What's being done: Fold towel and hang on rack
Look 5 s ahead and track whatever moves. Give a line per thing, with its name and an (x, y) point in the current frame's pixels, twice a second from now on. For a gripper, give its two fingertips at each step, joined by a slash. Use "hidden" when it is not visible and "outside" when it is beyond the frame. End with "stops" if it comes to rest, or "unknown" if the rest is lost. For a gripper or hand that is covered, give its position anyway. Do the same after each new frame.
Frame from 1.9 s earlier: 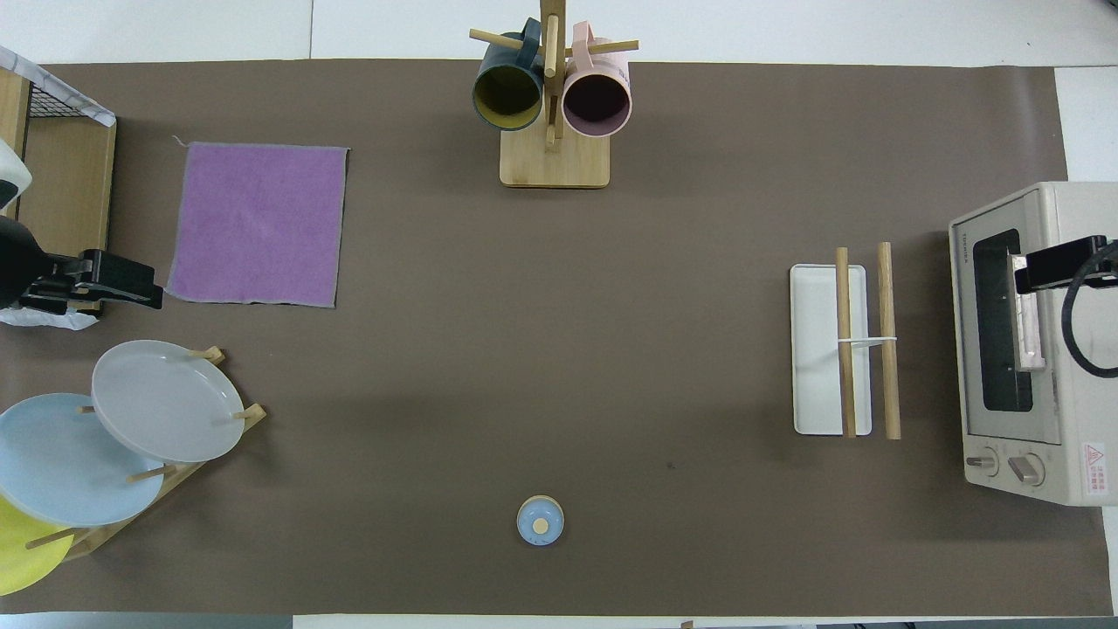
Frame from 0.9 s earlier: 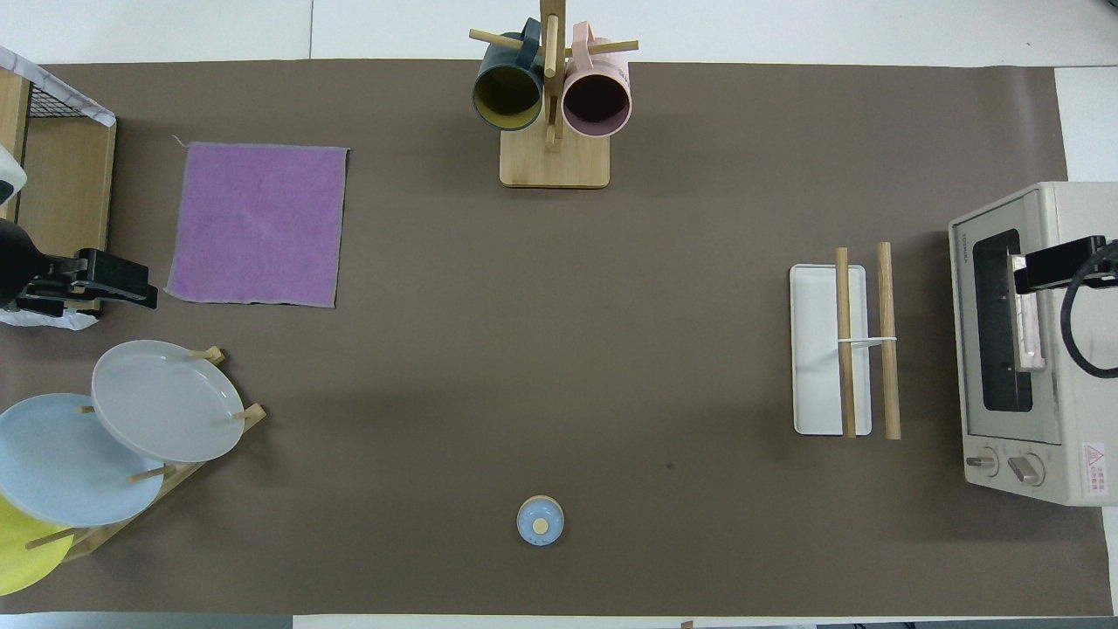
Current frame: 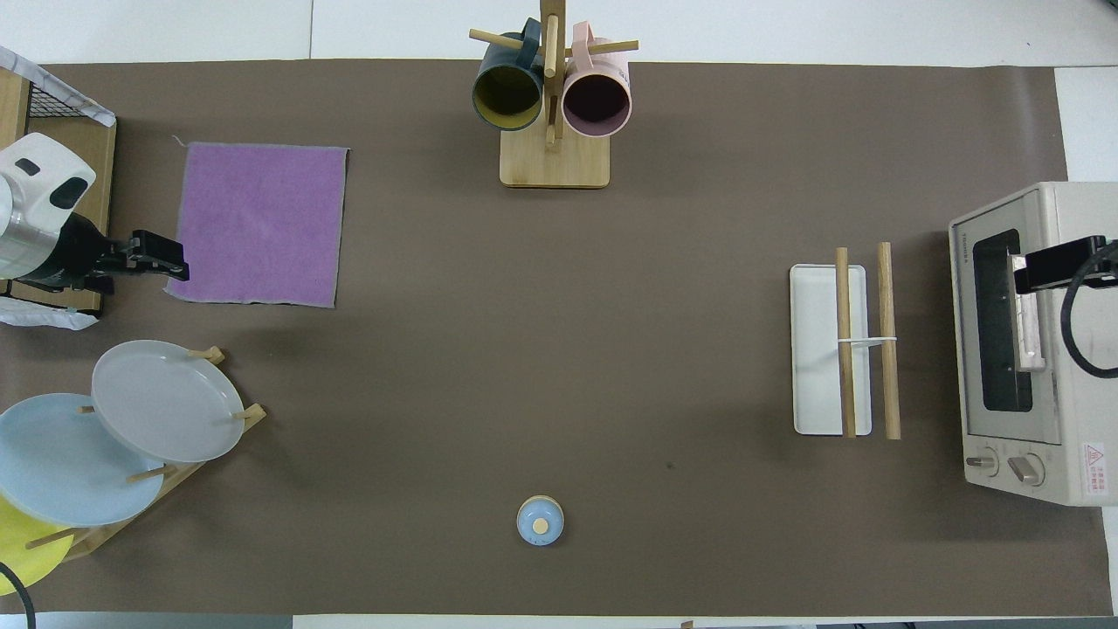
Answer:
purple and grey towel: (260, 224) (260, 224) (260, 224) (260, 224) (260, 224) (260, 224) (260, 224) (261, 223) (273, 224) (311, 234) (338, 246)
robot's left gripper: (180, 270)/(108, 284) (181, 271)/(117, 289) (194, 271)/(135, 290) (202, 271)/(149, 287) (190, 274)/(153, 285) (182, 277)/(164, 282) (174, 279)/(172, 279) (172, 267)/(171, 267) (186, 245)/(185, 245) (317, 278)/(316, 277) (352, 298)/(345, 297)

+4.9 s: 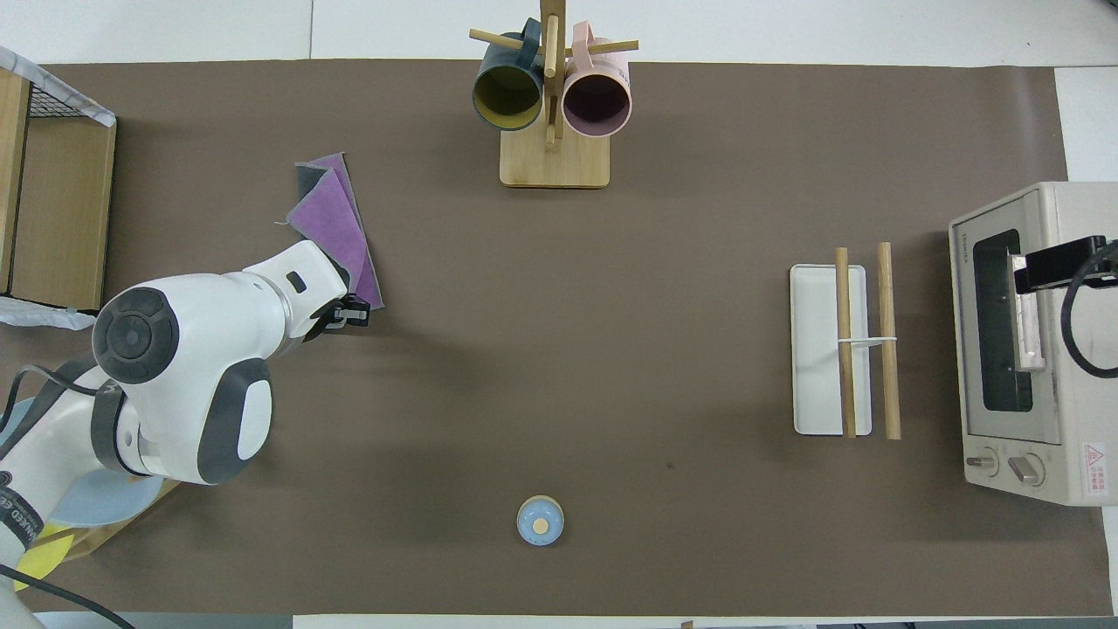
purple and grey towel: (337, 245) (341, 252) (342, 255) (342, 255) (342, 255) (342, 255) (340, 255) (332, 257) (328, 278) (336, 305) (378, 329)
robot's left gripper: (350, 296)/(348, 296) (364, 301)/(320, 294) (315, 284)/(253, 280) (327, 293)/(270, 293) (338, 277)/(287, 276) (338, 284)/(293, 282) (329, 289)/(310, 288) (321, 289)/(319, 289) (304, 275)/(302, 275) (308, 288)/(307, 289) (334, 311)/(332, 312)

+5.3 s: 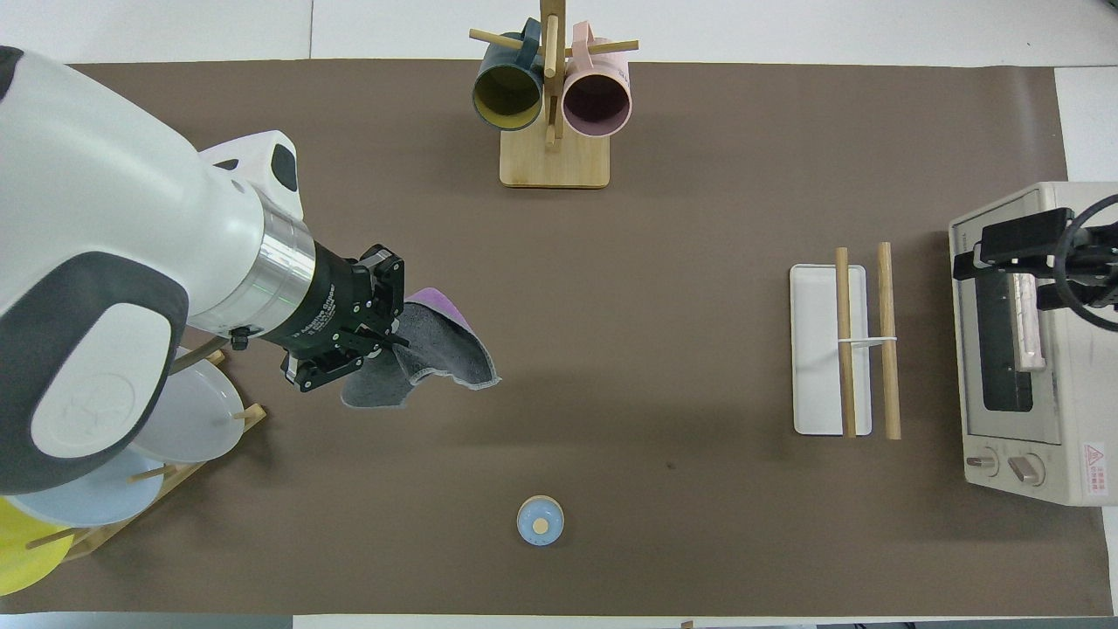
purple and grey towel: (419, 351) (482, 343) (544, 333) (568, 332) (566, 329) (567, 331) (570, 332) (572, 337) (604, 359) (670, 390) (778, 367)
robot's left gripper: (394, 339)/(392, 341) (456, 331)/(455, 333) (537, 325)/(537, 327) (556, 321)/(556, 323) (560, 317)/(559, 320) (566, 322)/(565, 324) (573, 328)/(572, 330) (581, 313)/(570, 351) (561, 275)/(527, 372) (434, 238)/(395, 322) (313, 215)/(265, 284)
robot's right gripper: (1044, 294)/(964, 267) (868, 339)/(817, 251) (669, 370)/(655, 265) (631, 403)/(622, 301) (605, 405)/(597, 304) (589, 362)/(587, 316) (588, 338)/(587, 335) (587, 339)/(587, 336) (606, 331)/(606, 328) (675, 388)/(673, 386) (794, 373)/(792, 373)

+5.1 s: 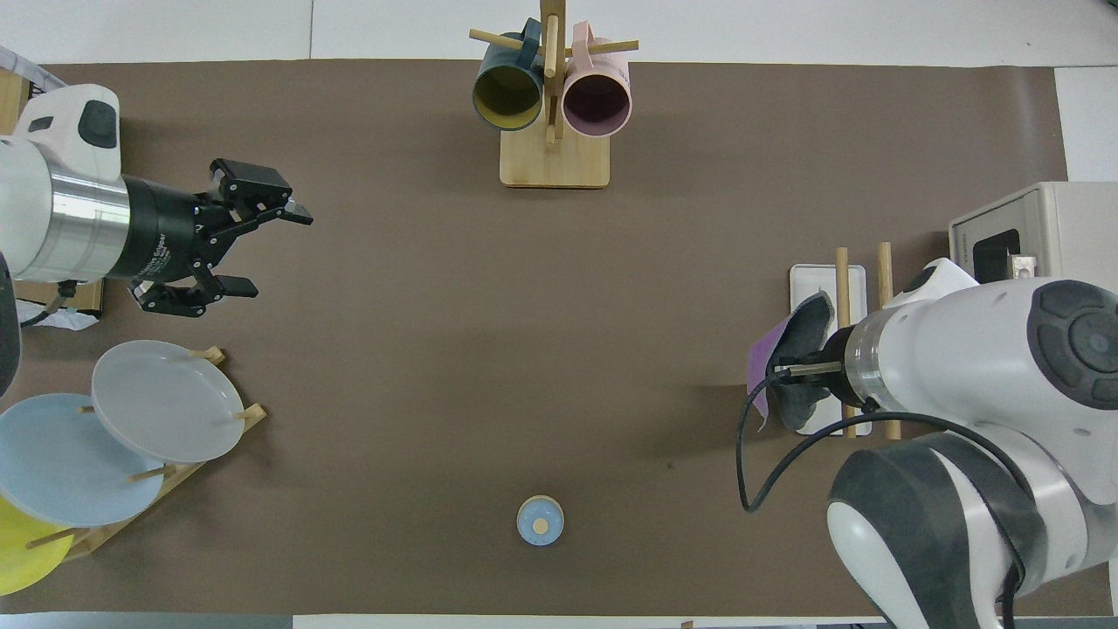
purple and grey towel: (795, 362) (798, 361) (814, 357) (848, 356) (870, 355) (870, 355) (870, 356) (858, 358) stops
robot's left gripper: (296, 215)/(246, 281) (221, 232)/(154, 273) (199, 271)/(118, 288) (178, 294)/(88, 290) (206, 307)/(119, 300) (203, 291)/(114, 288) (200, 283)/(111, 284) (199, 283)/(110, 285) (199, 284)/(110, 286) (188, 286)/(99, 290) (184, 286)/(94, 290)
robot's right gripper: (803, 371)/(802, 371) (813, 368)/(811, 369) (861, 354)/(859, 355) (917, 353)/(915, 354) (930, 358)/(928, 359) (939, 359)/(937, 359) (939, 361)/(935, 361) (961, 355)/(915, 360) (1008, 338)/(928, 346) (1069, 331)/(977, 339) outside/(1020, 360)

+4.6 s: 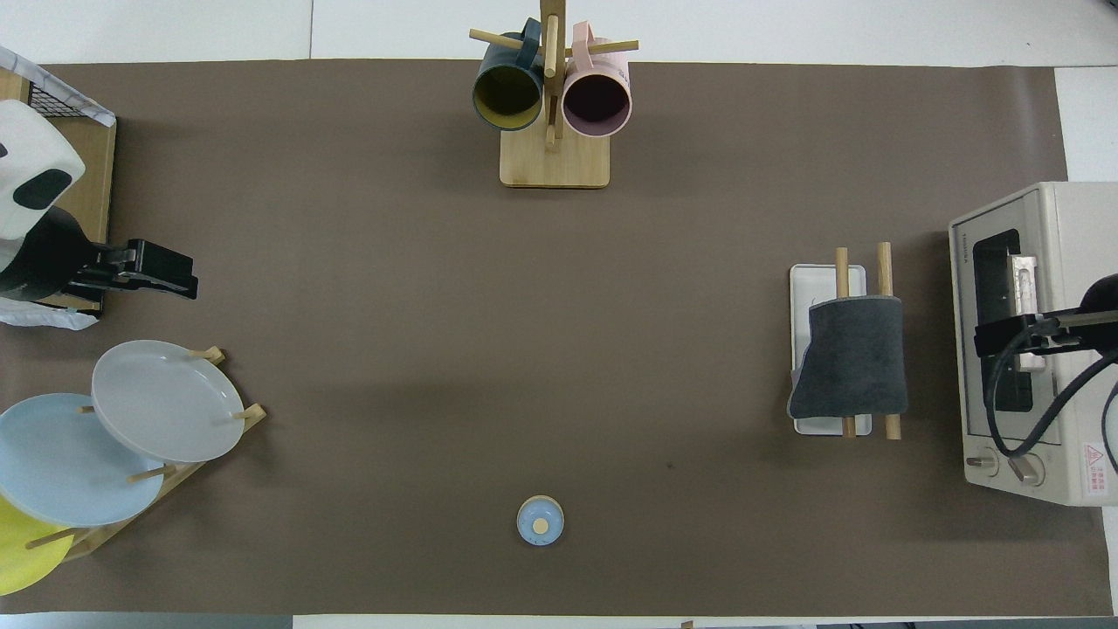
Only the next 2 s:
robot's right gripper: (1080, 335)/(987, 343) outside/(1021, 356) (1090, 311)/(994, 320) (1091, 302)/(995, 310) (1092, 305)/(995, 307)

